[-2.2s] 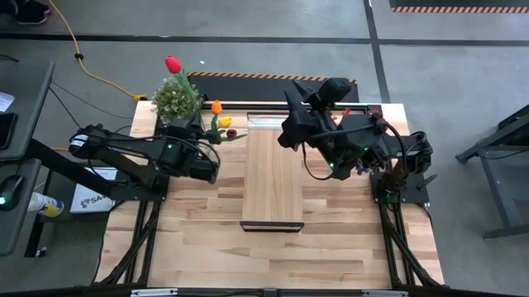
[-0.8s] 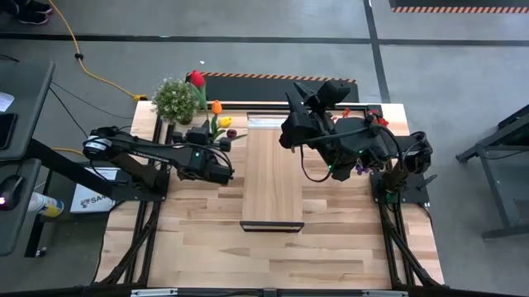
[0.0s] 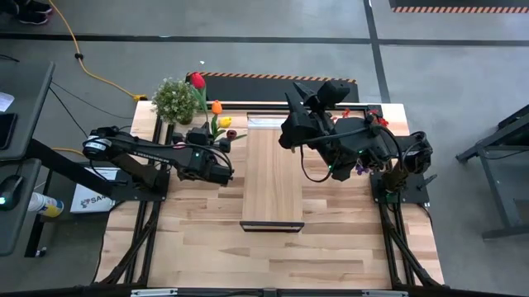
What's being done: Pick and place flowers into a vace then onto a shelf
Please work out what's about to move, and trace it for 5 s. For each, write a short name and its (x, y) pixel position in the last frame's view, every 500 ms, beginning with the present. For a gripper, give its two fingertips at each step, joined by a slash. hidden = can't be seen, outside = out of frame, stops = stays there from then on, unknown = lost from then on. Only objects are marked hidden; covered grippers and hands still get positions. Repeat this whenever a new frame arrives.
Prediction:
red tulip: (203, 101) (207, 119) (209, 118) (209, 118) (209, 118) (210, 118) (212, 119) (212, 120) (210, 120) (211, 120) (207, 116)
robot's left gripper: (207, 123)/(208, 123) (206, 125)/(210, 125) (204, 122)/(216, 124) (208, 117)/(222, 121) (207, 123)/(221, 127) (209, 125)/(223, 128) (207, 120)/(222, 123) stops
robot's right gripper: (288, 91)/(294, 82) (288, 91)/(294, 83) (288, 91)/(294, 83) (288, 91)/(294, 83) (291, 94)/(298, 86) (290, 98)/(296, 90) (289, 99)/(296, 90) (289, 99)/(297, 90) (286, 101)/(293, 92) (282, 102)/(289, 93) (281, 103)/(287, 94)

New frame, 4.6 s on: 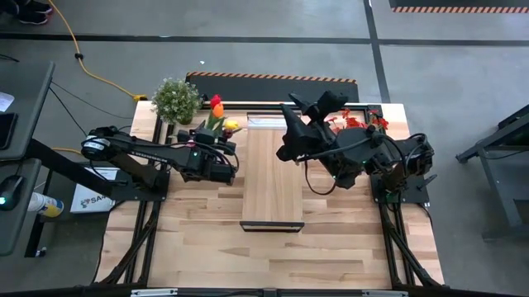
red tulip: (211, 120) (207, 116) (193, 108) (193, 107) (192, 106) (189, 105) (189, 105) (187, 104) stops
orange tulip: (213, 125) (209, 120) (199, 114) (198, 112) (196, 110) (194, 109) stops
yellow tulip: (224, 133) (220, 130) (205, 120) (204, 116) (202, 113) stops
dark purple tulip: (225, 138) (222, 134) (215, 126) (212, 122) (210, 117) (208, 115) (207, 115) (207, 116) (207, 116) (206, 116) hidden
robot's left gripper: (205, 121)/(221, 125) (202, 118)/(218, 122) (200, 116)/(214, 118) (197, 113)/(212, 115) (191, 109)/(205, 109) (190, 108)/(204, 108) (189, 105)/(203, 105) (187, 107)/(201, 108) stops

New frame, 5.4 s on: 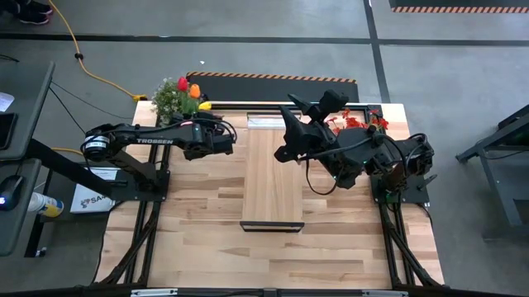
robot's left gripper: (190, 110)/(203, 113) (191, 111)/(204, 114) (186, 107)/(200, 110) (185, 107)/(199, 109) (184, 107)/(198, 109) (183, 109)/(197, 110) (182, 112)/(196, 112) (180, 114)/(194, 113) stops

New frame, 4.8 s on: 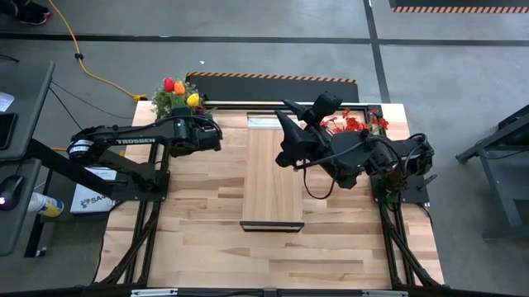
dark purple tulip: (198, 116) (198, 116) (198, 116) (198, 116) (197, 115) (192, 112) (189, 111) stops
robot's left gripper: (178, 111)/(192, 109) (179, 112)/(193, 111) (180, 112)/(194, 111) (180, 110)/(194, 109) (179, 110)/(193, 108) (172, 106)/(185, 104) stops
robot's right gripper: (277, 110)/(283, 100) (274, 115)/(280, 105) (251, 168)/(252, 157) (238, 195)/(238, 185) (236, 193)/(238, 184) (223, 195)/(226, 187) (209, 187)/(212, 178) (196, 193)/(199, 185) (194, 186)/(197, 179) (189, 177)/(193, 170) (184, 167)/(188, 160)

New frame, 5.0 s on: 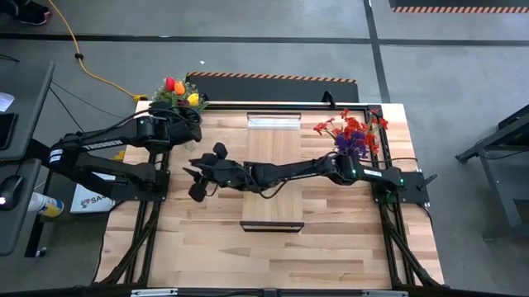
dark purple tulip: (185, 111) (185, 111) (185, 111) (185, 109) (184, 109) (185, 109) (192, 110) (197, 114) stops
robot's right gripper: (184, 167)/(188, 160) (187, 164)/(192, 158) (193, 155)/(197, 150) (195, 169)/(199, 164) (187, 167)/(191, 162) (186, 154)/(190, 149) (183, 150)/(186, 144) (183, 151)/(186, 145) (183, 152)/(186, 146) stops

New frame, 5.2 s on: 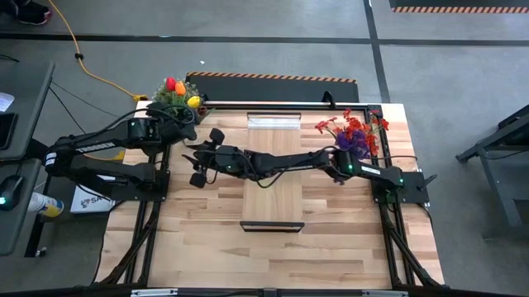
robot's left gripper: (174, 111)/(186, 108) (174, 110)/(187, 109) (172, 109)/(186, 107) (176, 108)/(189, 106) (177, 101)/(189, 100) (173, 93)/(186, 93) (170, 86)/(182, 86) (177, 91)/(187, 94) (191, 99)/(199, 104) (199, 104)/(207, 110) (205, 109)/(212, 116)
robot's right gripper: (183, 153)/(186, 146) (184, 153)/(187, 146) (183, 155)/(186, 147) (183, 158)/(186, 150) (183, 156)/(186, 148) (184, 156)/(186, 148) (184, 154)/(186, 146) (186, 144)/(189, 136) (190, 142)/(194, 132) (192, 134)/(197, 123) (193, 131)/(196, 125)

